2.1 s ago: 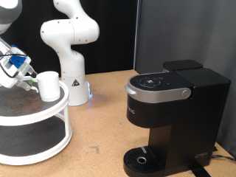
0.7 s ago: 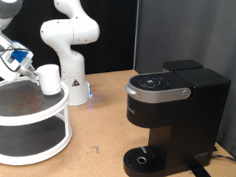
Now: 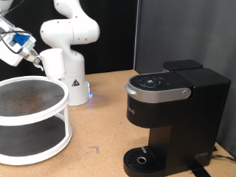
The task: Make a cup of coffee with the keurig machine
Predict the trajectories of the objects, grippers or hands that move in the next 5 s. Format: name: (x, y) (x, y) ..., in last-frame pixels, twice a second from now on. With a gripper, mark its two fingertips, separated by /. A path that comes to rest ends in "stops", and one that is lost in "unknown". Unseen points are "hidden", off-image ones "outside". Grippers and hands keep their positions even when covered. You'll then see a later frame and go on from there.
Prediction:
white mug: (52, 64) (65, 72) (78, 81) (85, 92) (92, 112) (101, 129) (112, 140) (125, 144) (136, 146) (139, 146) (140, 147)
robot gripper: (38, 62)/(40, 59) (50, 69)/(52, 66) (64, 78)/(66, 74) (70, 88)/(72, 84) (78, 107)/(80, 103) (87, 124)/(89, 120) (98, 136)/(100, 131) (111, 140)/(114, 136) (122, 143)/(124, 139) (126, 142)/(128, 138) (122, 145)/(126, 134)

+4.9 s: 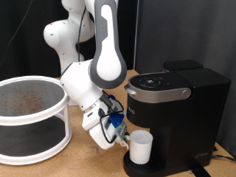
robot gripper: (125, 145)/(129, 135) (111, 147)/(117, 130) (101, 133)/(107, 115) (112, 121)/(114, 101) (116, 105)/(118, 89) (124, 88)/(124, 72) (131, 69)/(129, 55) (133, 60)/(131, 47) (136, 47)/(133, 39) (142, 39)/(137, 34) (153, 36)/(145, 34)

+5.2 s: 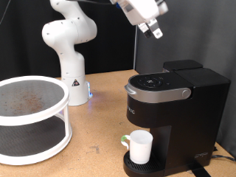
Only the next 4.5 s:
robot gripper: (159, 36)/(149, 36) (165, 55)/(149, 45) (162, 60)/(147, 51) (160, 65)/(145, 56) (157, 69)/(144, 62) (154, 77)/(148, 73) (153, 84)/(149, 82) (153, 84)/(149, 82) (151, 84)/(147, 81) (149, 84)/(146, 82)

